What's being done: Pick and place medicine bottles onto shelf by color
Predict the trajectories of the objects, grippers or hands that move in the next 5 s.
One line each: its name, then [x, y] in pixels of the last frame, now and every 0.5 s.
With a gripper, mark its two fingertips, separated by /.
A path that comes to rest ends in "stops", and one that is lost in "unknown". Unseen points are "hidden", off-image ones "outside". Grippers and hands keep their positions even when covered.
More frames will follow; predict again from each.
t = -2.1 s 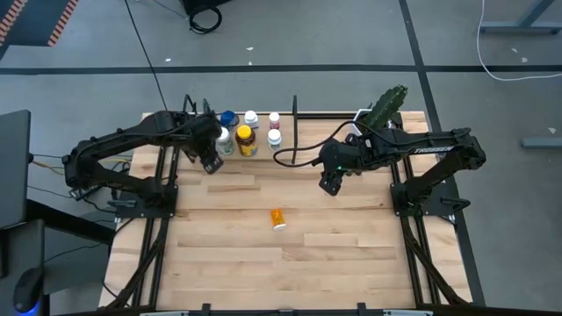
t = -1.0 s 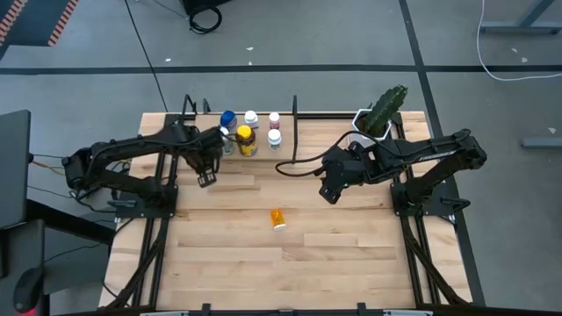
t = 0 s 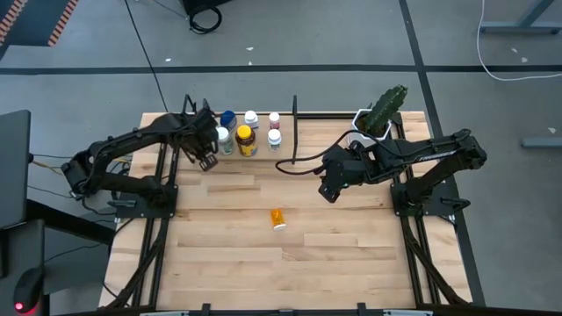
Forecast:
robot's left gripper: [207, 153]/[207, 153] [208, 148]/[208, 148] [208, 152]/[208, 152] [205, 150]/[205, 150] [201, 145]/[201, 145] [204, 140]/[204, 140] [202, 135]/[202, 135] [204, 131]/[204, 132] [205, 128]/[205, 129] [203, 127]/[203, 128] [202, 118]/[202, 118]

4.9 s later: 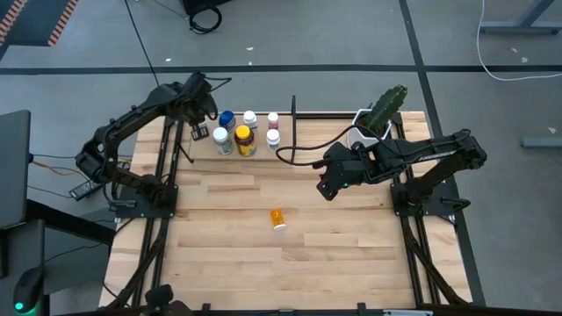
robot's left gripper: [201, 118]/[201, 118] [219, 129]/[219, 129] [252, 161]/[258, 169] [273, 193]/[278, 212] [277, 210]/[284, 228] [267, 202]/[283, 218] [271, 220]/[293, 222] [269, 218]/[290, 216] [265, 218]/[286, 215] [268, 220]/[286, 218] [272, 220]/[284, 219]
robot's right gripper: [320, 176]/[332, 163] [325, 177]/[336, 163] [346, 162]/[358, 150] [349, 165]/[361, 155] [356, 174]/[369, 165] [358, 184]/[371, 177] [358, 185]/[368, 171] [368, 190]/[371, 172] [372, 186]/[376, 169] stops

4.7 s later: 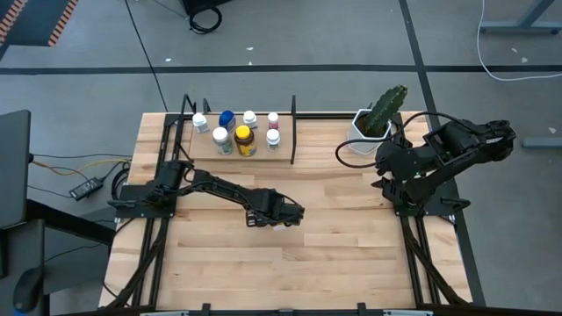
orange pill bottle with white cap: [278, 219] [277, 223] [276, 227] [276, 232] [275, 241] [274, 246] hidden [274, 246] stops
robot's left gripper: [270, 220]/[285, 218] [274, 224]/[285, 222] [273, 237]/[285, 237] [272, 237]/[284, 237] [269, 232]/[283, 234] [273, 224]/[286, 230] [278, 235]/[294, 240] [274, 256]/[289, 261] [274, 265]/[287, 271] [273, 260]/[285, 269] [267, 262]/[283, 272]
robot's right gripper: [372, 186]/[376, 169] [372, 186]/[376, 169] [372, 186]/[376, 168] [372, 186]/[376, 168] [372, 186]/[376, 168] [369, 187]/[372, 169] [359, 192]/[358, 172] [365, 201]/[362, 181] [365, 199]/[362, 180] [361, 200]/[359, 181] [365, 198]/[365, 180]

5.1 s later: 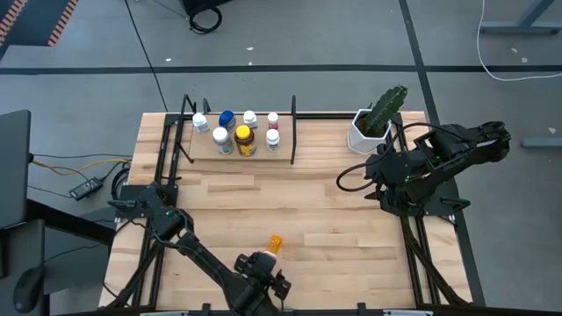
orange pill bottle with white cap: [274, 246] [275, 243] [278, 240] stops
robot's left gripper: [266, 260]/[281, 270] [268, 254]/[286, 263] [270, 246]/[287, 253] [273, 248]/[283, 253] [276, 248]/[280, 250] [278, 242]/[279, 242] [252, 225]/[253, 225] [246, 242]/[246, 242] [249, 249]/[250, 250] [250, 246]/[251, 247] [253, 240]/[255, 241]
robot's right gripper: [365, 198]/[365, 180] [366, 199]/[366, 181] [367, 200]/[367, 182] [367, 200]/[367, 182] [367, 200]/[367, 182] [358, 202]/[355, 183] [324, 230]/[315, 212] [300, 249]/[287, 235] [291, 242]/[279, 230] stops

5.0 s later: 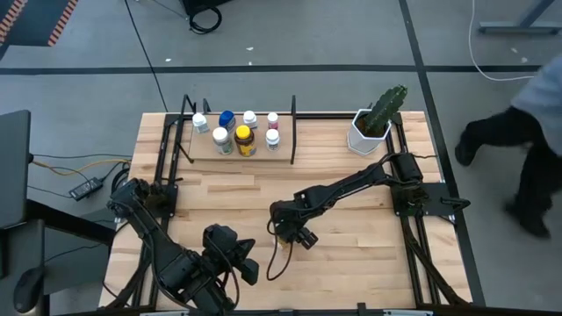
orange pill bottle with white cap: [282, 239] [282, 239] [280, 238] [279, 209] [282, 194] [287, 189] [292, 183] [298, 175] [304, 162] stops
robot's left gripper: [253, 240]/[255, 241] [254, 240]/[254, 241] [254, 240]/[254, 240] [253, 224]/[253, 224] [251, 182]/[266, 195] [265, 171]/[284, 187] [276, 166]/[295, 177] [277, 165]/[294, 176] [289, 160]/[305, 170] [290, 159]/[304, 167] [291, 160]/[302, 166]
robot's right gripper: [290, 241]/[281, 231] [291, 241]/[283, 232] [289, 241]/[284, 232] [281, 214]/[278, 202] [287, 202]/[284, 190] [294, 193]/[292, 180] [296, 190]/[294, 177] [302, 183]/[300, 170] [307, 174]/[306, 160] stops

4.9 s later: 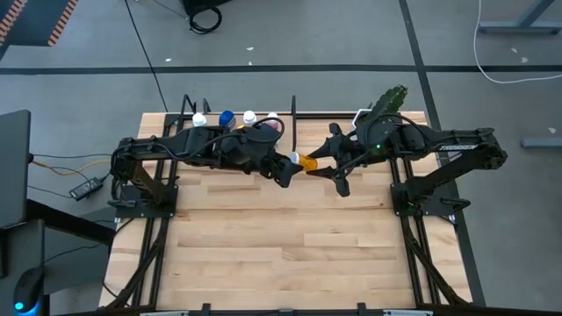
orange pill bottle with white cap: [304, 162] [304, 162] [304, 162] [298, 164] [270, 164] [242, 159] [228, 138] [209, 115] [190, 96] [190, 111] [195, 134]
robot's left gripper: [291, 159]/[302, 166] [292, 160]/[301, 166] [292, 160]/[302, 167] [290, 160]/[299, 168] [249, 161]/[259, 169] [235, 151]/[241, 164] [222, 131]/[226, 144] [202, 108]/[207, 121] [180, 88]/[189, 99] [177, 120]/[184, 131] [189, 126]/[193, 138]
robot's right gripper: [306, 172]/[306, 159] [306, 173]/[306, 158] [307, 174]/[307, 160] [309, 177]/[310, 160] [315, 180]/[316, 164] [315, 180]/[318, 165] [316, 176]/[322, 163] [316, 167]/[323, 153] [317, 164]/[324, 149] [317, 157]/[326, 143] [317, 156]/[326, 142]

